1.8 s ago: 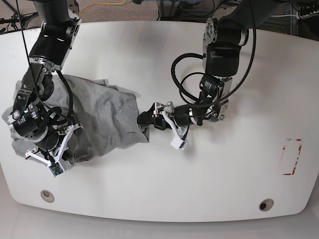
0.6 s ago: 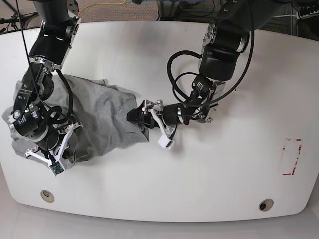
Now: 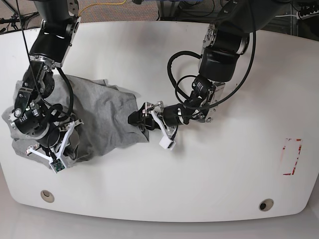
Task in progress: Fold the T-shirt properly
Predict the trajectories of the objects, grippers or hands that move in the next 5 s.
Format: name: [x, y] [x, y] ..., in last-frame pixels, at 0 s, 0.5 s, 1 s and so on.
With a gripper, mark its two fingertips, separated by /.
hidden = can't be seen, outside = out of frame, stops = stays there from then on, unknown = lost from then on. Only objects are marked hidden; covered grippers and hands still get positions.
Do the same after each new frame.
robot's left gripper: [147, 130]/[133, 127] [145, 130]/[132, 127] [141, 127]/[141, 127] [147, 126]/[147, 126] [144, 129]/[144, 129] [145, 131]/[145, 131] [171, 150]/[171, 150] [187, 150]/[187, 150] [190, 128]/[190, 128] [190, 135]/[190, 135] [189, 136]/[186, 134]
robot's right gripper: [70, 154]/[69, 154] [70, 153]/[70, 153] [71, 151]/[71, 152] [71, 151]/[70, 151] [71, 151]/[70, 151] [73, 149]/[72, 149] [72, 148]/[71, 148] [71, 149]/[70, 150] [84, 125]/[83, 126] [85, 125]/[84, 125] [82, 132]/[81, 132]

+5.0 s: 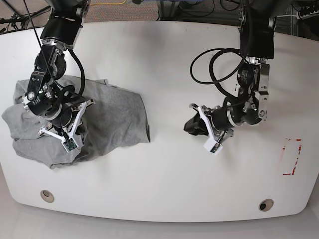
grey T-shirt: [75, 120] [75, 120] [75, 120] [75, 120] [75, 120] [75, 120] [80, 121] [101, 125] [131, 130] [151, 141] [162, 157]
robot's left gripper: [189, 136]/[186, 134] [178, 132]/[168, 127] [159, 124]/[149, 120] [143, 119]/[134, 115] [139, 123]/[129, 120] [133, 123]/[132, 123] [136, 127]/[135, 127] [167, 149]/[167, 149] [209, 163]/[209, 163] [246, 177]/[245, 177] [285, 197]/[285, 197]
robot's right gripper: [82, 132]/[81, 132] [82, 137]/[81, 138] [79, 138]/[78, 138] [74, 138]/[73, 138] [74, 138]/[73, 138] [74, 138]/[73, 138] [74, 138]/[73, 138] [63, 138]/[62, 139] [65, 156]/[63, 156] [62, 182]/[61, 182] [49, 210]/[48, 210]

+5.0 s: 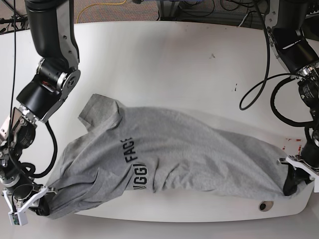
grey T-shirt: [162, 157] [164, 197] [177, 206] [171, 181] [164, 157] [160, 135] [163, 124] [164, 120] stops
robot's left gripper: [285, 197]/[285, 197] [316, 219]/[316, 220] outside [297, 181]/[297, 181] [283, 139]/[283, 139] [276, 109]/[276, 109] [279, 93]/[279, 93] [280, 90]/[280, 90] stops
robot's right gripper: [49, 210]/[48, 210] outside outside [40, 195]/[39, 195] [49, 147]/[48, 147] [53, 117]/[52, 117] [56, 101]/[55, 100] [59, 93]/[54, 93] [66, 110]/[46, 112] [94, 139]/[74, 146] [109, 140]/[91, 145]

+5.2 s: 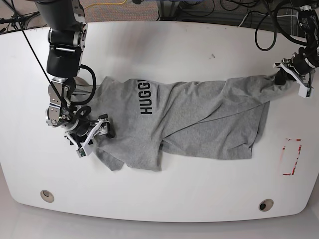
grey T-shirt: [164, 119] [164, 119] [164, 119] [165, 119] [165, 119] [161, 121] [158, 137] [169, 171] [186, 203] [185, 215] [167, 203]
robot's left gripper: [279, 89]/[279, 89] [275, 88]/[274, 88] [275, 92]/[275, 92] [275, 91]/[275, 91] [276, 92]/[275, 92] [274, 110]/[274, 110] [284, 151]/[284, 151] [312, 203]/[311, 203] outside outside outside
robot's right gripper: [111, 138]/[93, 142] [109, 137]/[93, 141] [101, 139]/[100, 139] [98, 138]/[97, 138] [97, 131]/[96, 132] [78, 137]/[78, 137] [58, 172]/[58, 172] [41, 216]/[40, 216] outside outside outside

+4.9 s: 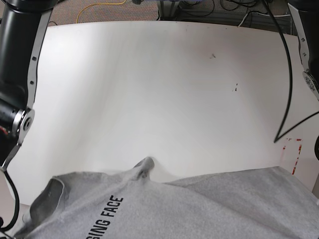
grey T-shirt: [169, 210] [160, 175] [164, 144] [166, 130] [168, 128] [168, 152] [165, 186] [161, 202] [157, 201] [153, 191] [152, 186]
robot's left gripper: outside [287, 193]/[287, 193] [276, 139]/[276, 139] [277, 102]/[277, 102] [286, 115]/[286, 115] [284, 182]/[284, 182] outside outside outside outside [277, 235]/[277, 235]
robot's right gripper: outside [25, 202]/[25, 202] [46, 150]/[45, 150] [58, 113]/[58, 113] [58, 112]/[57, 112] [47, 162]/[47, 162] [29, 215]/[28, 215] outside outside outside outside

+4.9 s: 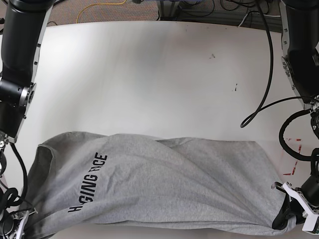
grey T-shirt: [151, 183] [156, 198] [159, 212] [156, 189] [154, 167] [156, 145] [159, 122] [159, 117] [159, 115] [158, 113] [157, 111]
robot's left gripper: [278, 236]/[277, 236] outside outside outside [275, 184]/[275, 184] [273, 128]/[273, 128] [269, 100]/[269, 99] [274, 95]/[274, 95] [270, 95]/[270, 95] [269, 95]/[267, 95] [284, 99]/[266, 92]
robot's right gripper: outside outside outside outside [26, 183]/[25, 184] [40, 131]/[40, 131] [49, 98]/[49, 99] [58, 77]/[58, 78] [60, 73]/[59, 74] [60, 70]/[60, 70] [61, 67]/[59, 68]

